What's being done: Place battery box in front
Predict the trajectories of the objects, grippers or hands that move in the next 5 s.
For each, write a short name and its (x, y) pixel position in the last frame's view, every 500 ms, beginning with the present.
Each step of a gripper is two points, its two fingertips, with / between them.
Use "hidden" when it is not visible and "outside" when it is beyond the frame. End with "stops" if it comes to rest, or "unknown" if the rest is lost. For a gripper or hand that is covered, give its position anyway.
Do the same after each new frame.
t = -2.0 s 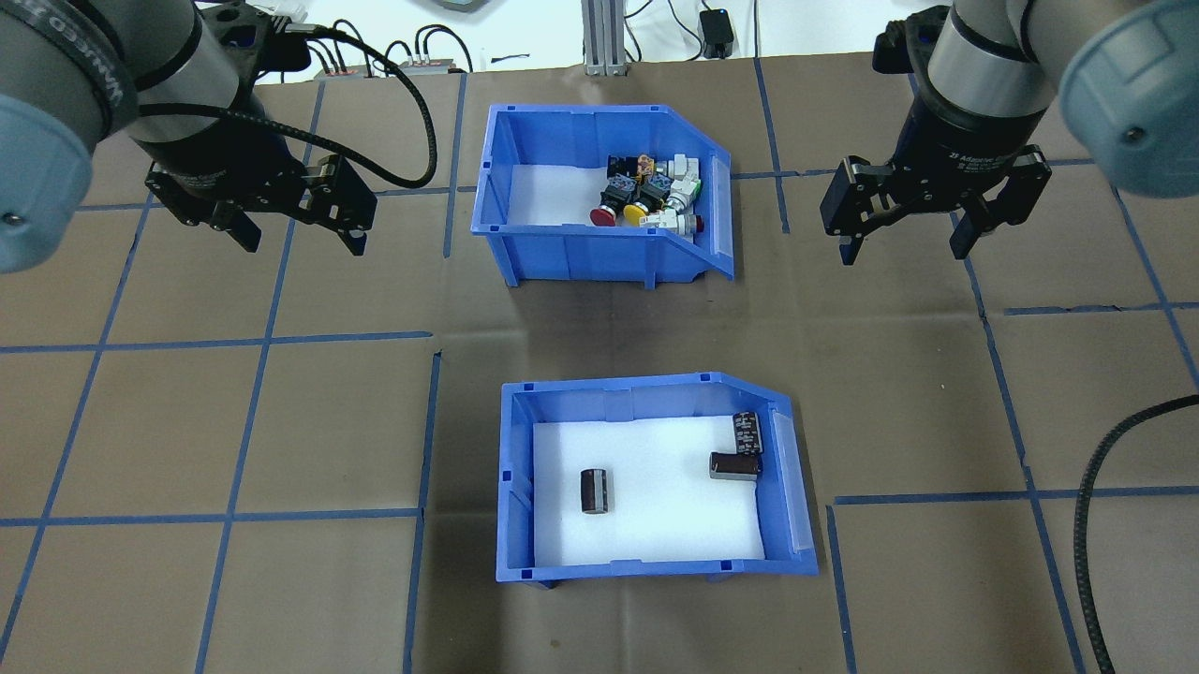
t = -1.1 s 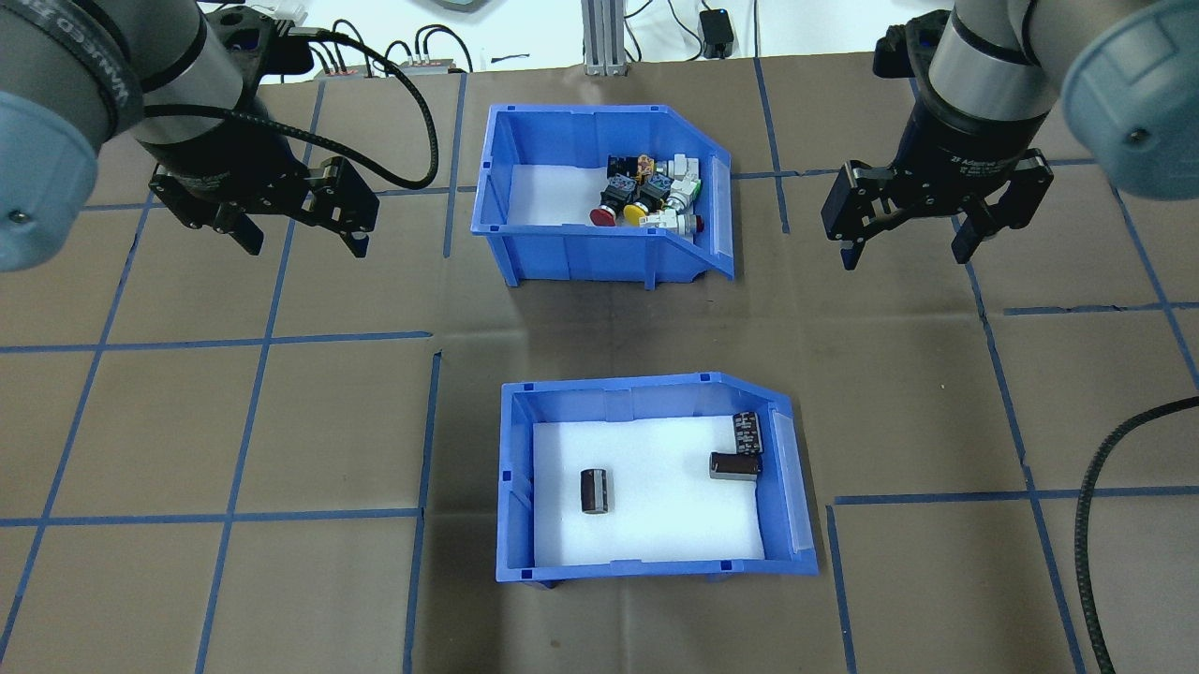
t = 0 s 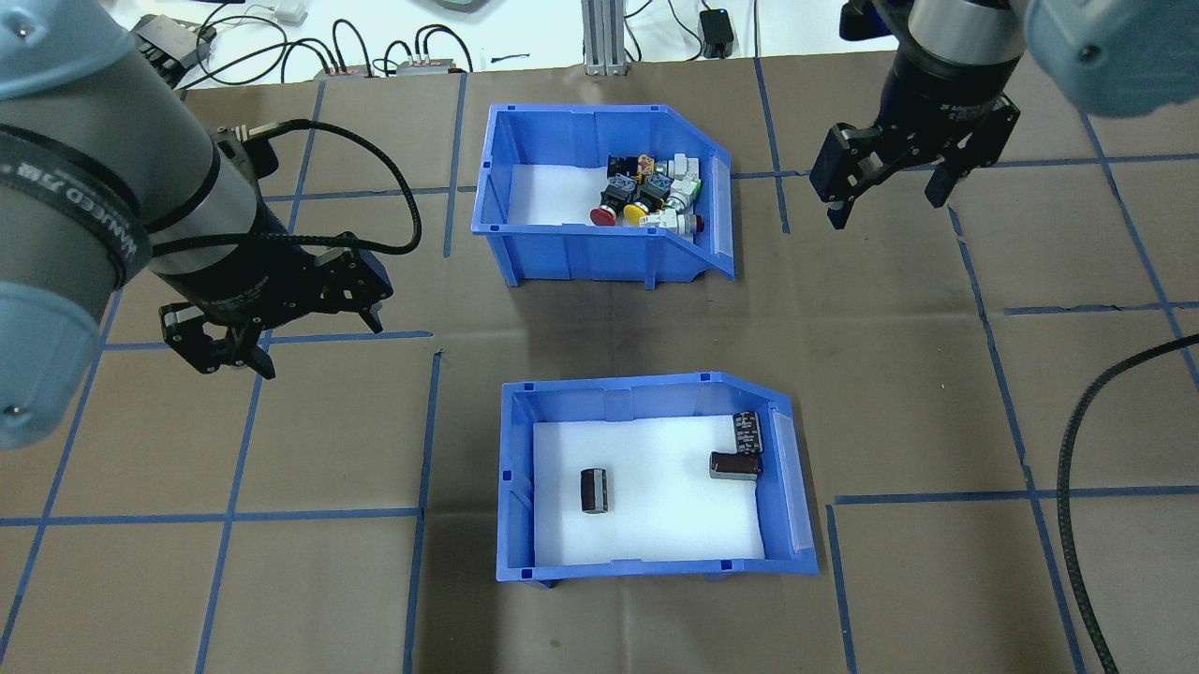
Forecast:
blue bin with black batteries: (652, 477) (652, 477) (652, 477) (652, 477) (652, 477) (652, 477) (652, 477) (652, 477) (652, 476) (652, 467) (610, 422)
blue bin with coloured push buttons: (601, 195) (601, 195) (601, 195) (601, 195) (601, 195) (601, 195) (601, 195) (603, 191) (620, 171) (682, 127) (799, 82)
robot's left gripper: (275, 366)/(373, 326) (358, 536)/(427, 449) (427, 654)/(462, 546) (486, 659)/(503, 552) (572, 646)/(579, 546) (596, 614)/(598, 520) (597, 591)/(597, 501) (601, 583)/(600, 501) (607, 571)/(606, 530) (609, 553)/(609, 553) (567, 503)/(567, 503)
robot's right gripper: (837, 222)/(929, 202) (816, 139)/(881, 96) (706, 150)/(743, 93) (588, 203)/(612, 142) (546, 244)/(560, 183) (558, 283)/(567, 225) (570, 256)/(571, 251) (582, 238)/(582, 238) (604, 204)/(604, 204) (688, 151)/(688, 151) (821, 99)/(821, 99)

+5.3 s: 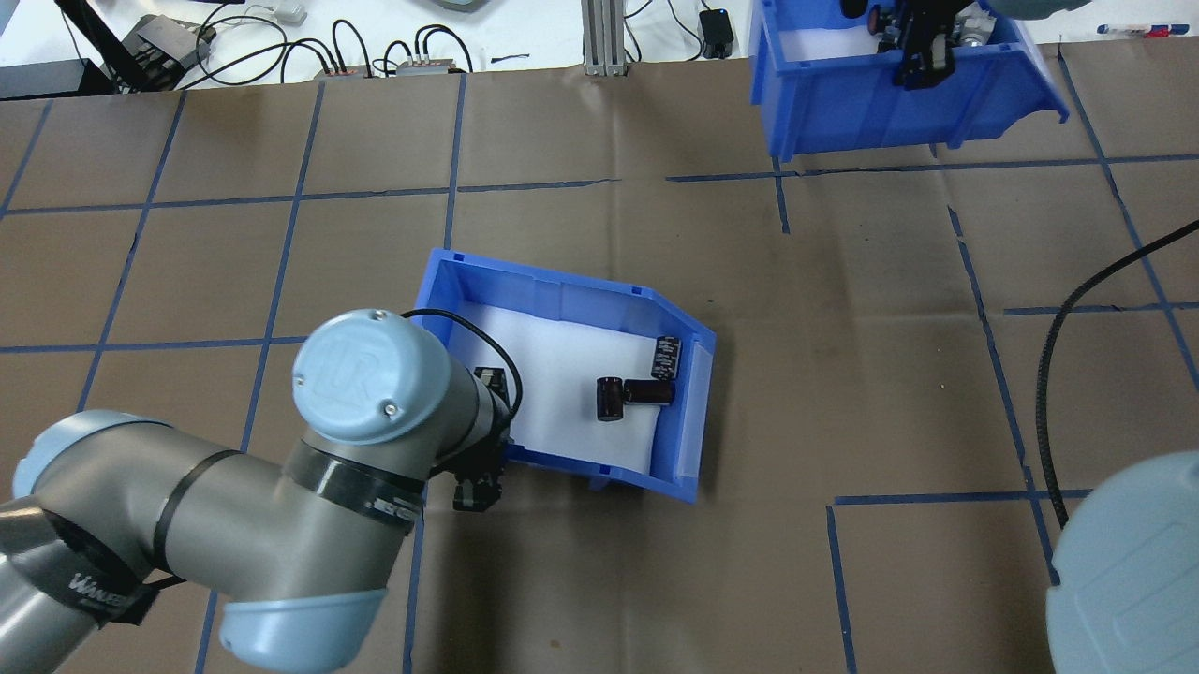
blue bin with black batteries: (560, 374) (505, 299) (520, 223) (555, 185) (595, 179) (623, 181) (622, 197) stops
blue bin with coloured push buttons: (903, 54) (997, 70) (1033, 134) (1040, 181) (1038, 217) (1036, 247) (1036, 260) (1036, 260) (1030, 273) (1024, 285) (998, 331)
robot's left gripper: (505, 451)/(505, 451) (441, 369)/(441, 369) (473, 275)/(473, 275) (544, 225)/(544, 224) (583, 224)/(583, 219) (599, 260)/(591, 199) (598, 260)/(592, 202) (550, 258)/(558, 190) (421, 289)/(472, 220) (293, 339)/(385, 297) (248, 316)/(346, 314)
robot's right gripper: (903, 81)/(903, 81) (1022, 97)/(1022, 97) (1081, 181)/(1081, 181) (1078, 243)/(1078, 243) (1067, 284)/(1067, 284) (1061, 299)/(1061, 299) (1057, 311)/(1057, 311) (1057, 312)/(1057, 312) (1047, 325)/(1047, 325) (1043, 340)/(1043, 340) (1023, 394)/(1023, 394)

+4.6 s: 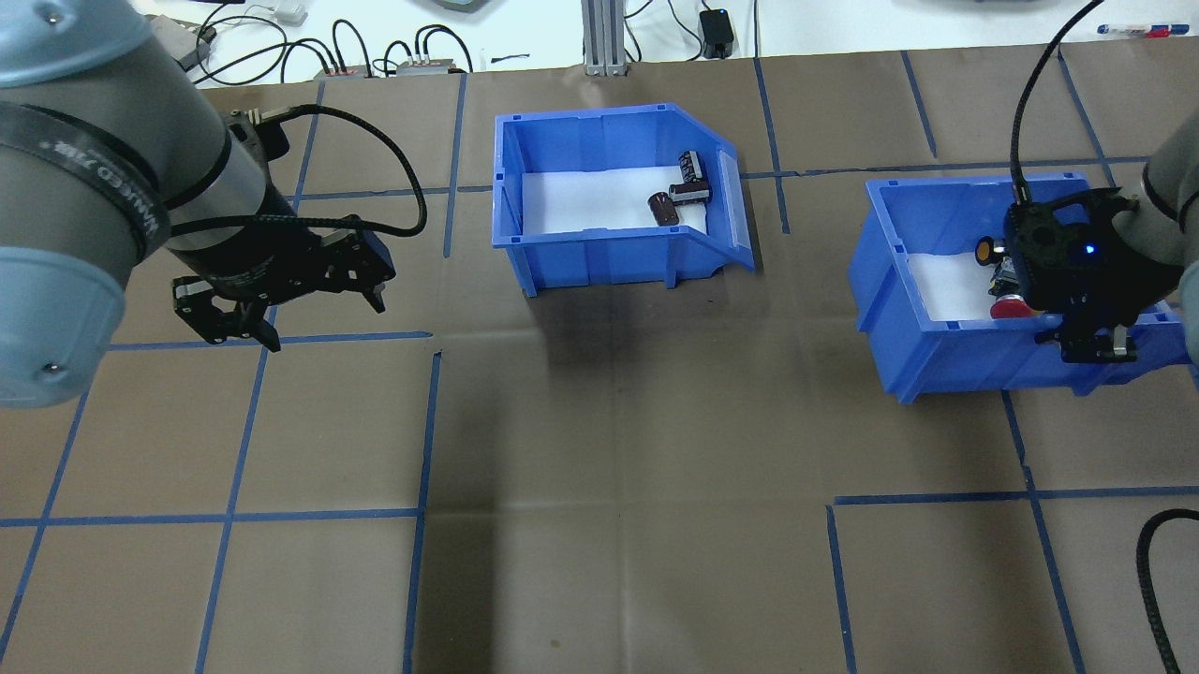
blue bin with coloured push buttons: (1023, 286) (983, 337) (900, 359) (830, 388) (759, 406) (721, 413) (695, 420) (687, 426) stops
robot's left gripper: (274, 336)/(370, 305) (250, 315)/(346, 315) (258, 302)/(353, 301) (264, 291)/(359, 290) (264, 270)/(358, 267) stops
robot's right gripper: (1042, 345)/(1042, 345) (1010, 401)/(1010, 401) (899, 433)/(899, 433) (827, 480)/(827, 480) (748, 487)/(748, 487) (702, 498)/(702, 498) (672, 504)/(672, 504) (670, 551)/(673, 463) (680, 519)/(684, 429) (772, 420)/(803, 329) (870, 317)/(950, 257)

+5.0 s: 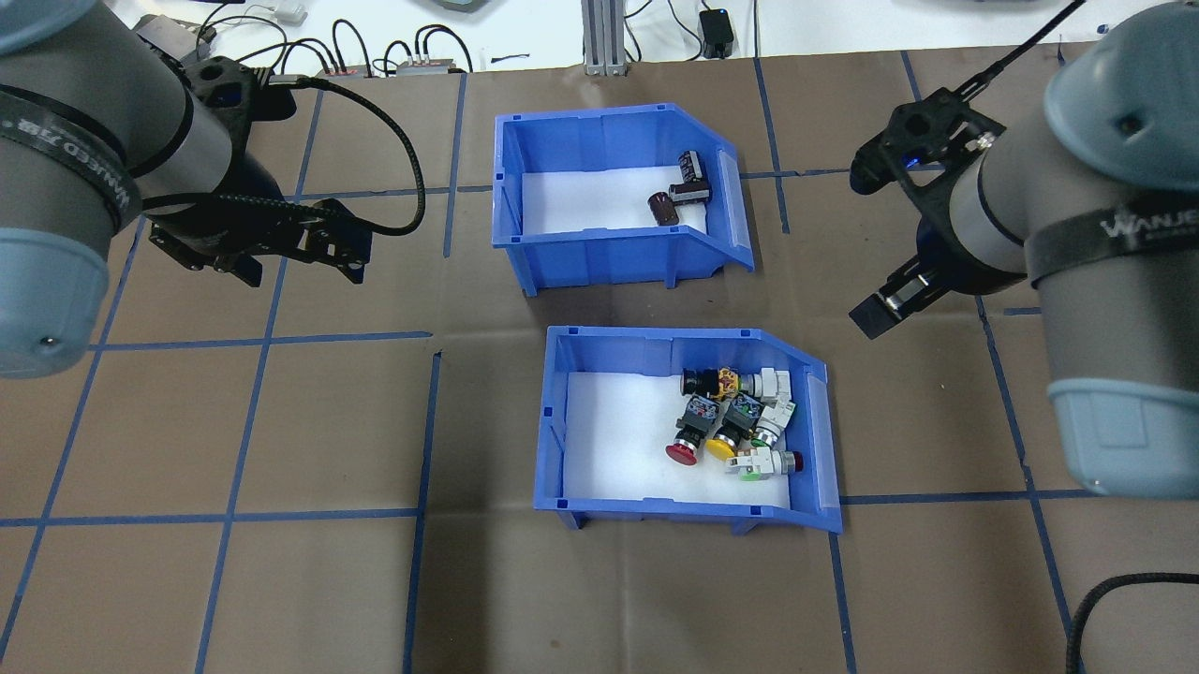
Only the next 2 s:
robot's right gripper: (872, 315)/(953, 257) (876, 260)/(980, 249) (855, 229)/(960, 236) stops

